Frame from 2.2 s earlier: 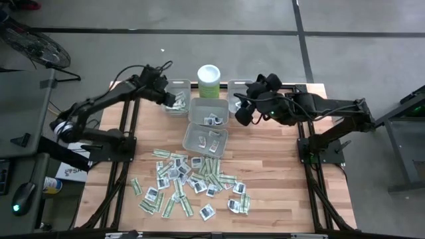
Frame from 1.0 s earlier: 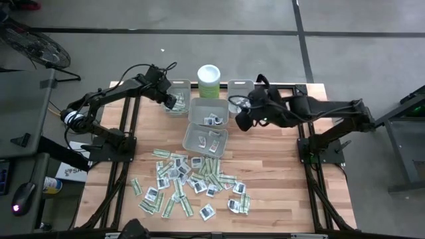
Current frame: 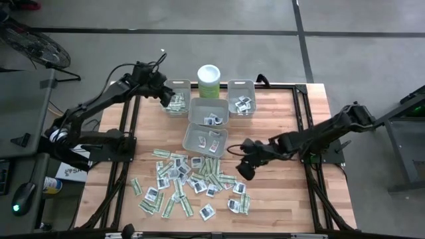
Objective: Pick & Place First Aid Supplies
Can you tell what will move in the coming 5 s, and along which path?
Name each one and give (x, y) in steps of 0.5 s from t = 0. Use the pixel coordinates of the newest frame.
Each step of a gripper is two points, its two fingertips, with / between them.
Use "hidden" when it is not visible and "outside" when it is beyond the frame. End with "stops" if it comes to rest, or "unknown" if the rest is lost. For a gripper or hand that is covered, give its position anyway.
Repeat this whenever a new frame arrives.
green wrapped bandage strip: (227, 179) (227, 179) (227, 179) (227, 179) (227, 179) (227, 178) (226, 175) (224, 157) (221, 135) (217, 123) (212, 116)
robot's left gripper: (173, 91)/(175, 94) (182, 105)/(183, 109) (183, 110)/(184, 114) (183, 110)/(184, 114) (183, 110)/(184, 114) (183, 110)/(184, 114) (183, 111)/(184, 114) (186, 114)/(187, 118) (192, 114)/(192, 118) (198, 109)/(197, 112) (199, 107)/(199, 111)
robot's right gripper: (236, 168)/(241, 161) (240, 175)/(246, 173) (237, 180)/(243, 178) (233, 179)/(238, 178) (229, 180)/(233, 179) (231, 179)/(232, 179) (229, 175)/(229, 175) (228, 159)/(228, 159) (227, 135)/(227, 135) (222, 118)/(222, 118) (222, 113)/(222, 113)

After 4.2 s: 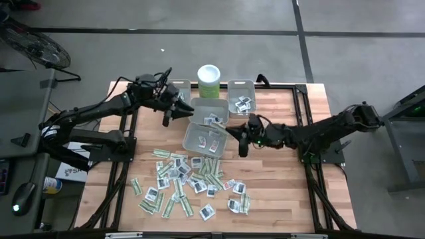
green wrapped bandage strip: (220, 127) (215, 120) (210, 114) (207, 110) (205, 109) (202, 107) (193, 103) (185, 100) (178, 102) stops
robot's left gripper: (194, 110)/(193, 114) (199, 109)/(199, 112) (199, 107)/(199, 111) (199, 107)/(199, 111) (199, 108)/(199, 111) (199, 109)/(199, 110) (197, 107)/(197, 107) (178, 100)/(178, 100) (174, 101)/(174, 101) (173, 101)/(174, 101) (168, 93)/(173, 95)
robot's right gripper: (225, 129)/(225, 129) (223, 113)/(223, 113) (218, 113)/(218, 113) (214, 111)/(214, 111) (211, 110)/(211, 110) (211, 111)/(211, 111) (212, 109)/(214, 104) (217, 105)/(221, 97) (218, 104)/(223, 97) (219, 105)/(224, 98) (221, 113)/(226, 106)

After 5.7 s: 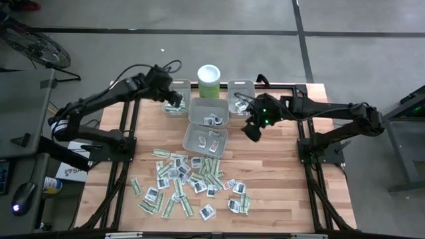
robot's left gripper: (173, 94)/(179, 97) (183, 112)/(187, 117) (184, 131)/(187, 137) (181, 141)/(184, 148) stops
robot's right gripper: (241, 131)/(245, 123) (250, 161)/(253, 153) (250, 177)/(255, 173) (252, 181)/(258, 178) (247, 185)/(252, 181) (239, 193)/(245, 189) (242, 188)/(245, 186) (241, 185)/(242, 185) (241, 178)/(241, 178) (250, 154)/(250, 154) (251, 128)/(251, 128)

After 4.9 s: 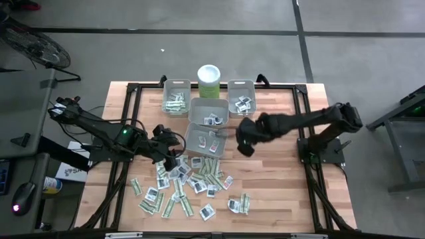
robot's left gripper: (180, 143)/(183, 150) (182, 138)/(185, 145) (181, 132)/(185, 137) (180, 129)/(185, 133) (180, 128)/(185, 132) (180, 131)/(185, 135) (180, 136)/(185, 141) (181, 138)/(185, 144) stops
robot's right gripper: (250, 134)/(250, 134) (251, 112)/(251, 112) (249, 95)/(249, 95) (249, 93)/(249, 93) (247, 101)/(247, 101) (246, 101)/(249, 98) (254, 120)/(257, 116) (253, 165)/(255, 161) (249, 187)/(249, 181) (245, 198)/(244, 192) (244, 197)/(244, 192)

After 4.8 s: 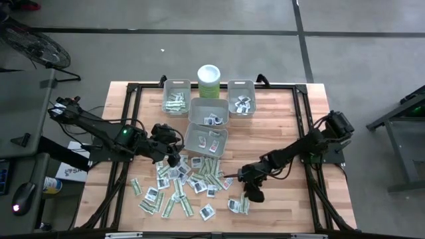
green wrapped bandage strip: (242, 203) (242, 203) (242, 203) (235, 180) (228, 157) (223, 137) (220, 124) (219, 121) (218, 120) (216, 119) (196, 103)
robot's left gripper: (181, 140)/(184, 145) (181, 140)/(184, 145) (181, 140)/(184, 145) (181, 140)/(184, 146) (183, 139)/(187, 144) (194, 129)/(197, 136) (203, 123)/(207, 131) (209, 119)/(212, 126) (210, 121)/(211, 122) (209, 118)/(209, 118) (191, 104)/(191, 104)
robot's right gripper: (245, 198)/(244, 192) (245, 198)/(245, 193) (245, 195)/(245, 195) (240, 188)/(240, 188) (235, 159)/(235, 159) (230, 133)/(230, 133) (229, 122)/(229, 122) (228, 120)/(228, 120) (226, 119)/(226, 119) (227, 119)/(228, 117) (235, 111)/(240, 104)

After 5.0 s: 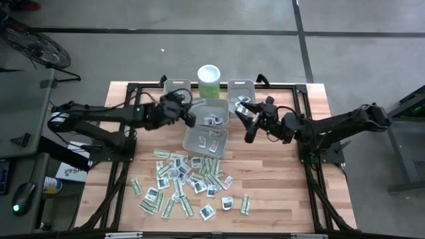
green wrapped bandage strip: (196, 103) (179, 99) (177, 102) stops
robot's left gripper: (191, 104)/(191, 104) (176, 95)/(176, 95) (175, 98)/(175, 98) (171, 97)/(174, 98) (168, 93)/(172, 94) (177, 110)/(181, 113) (180, 131)/(183, 135) (179, 140)/(181, 145) stops
robot's right gripper: (235, 111)/(240, 104) (235, 114)/(240, 106) (235, 114)/(241, 106) (235, 115)/(241, 107) (234, 125)/(237, 118) (244, 164)/(247, 158) (252, 196)/(254, 189) (247, 200)/(248, 191) (249, 198)/(251, 189) (250, 199)/(252, 192) (251, 198)/(251, 197)

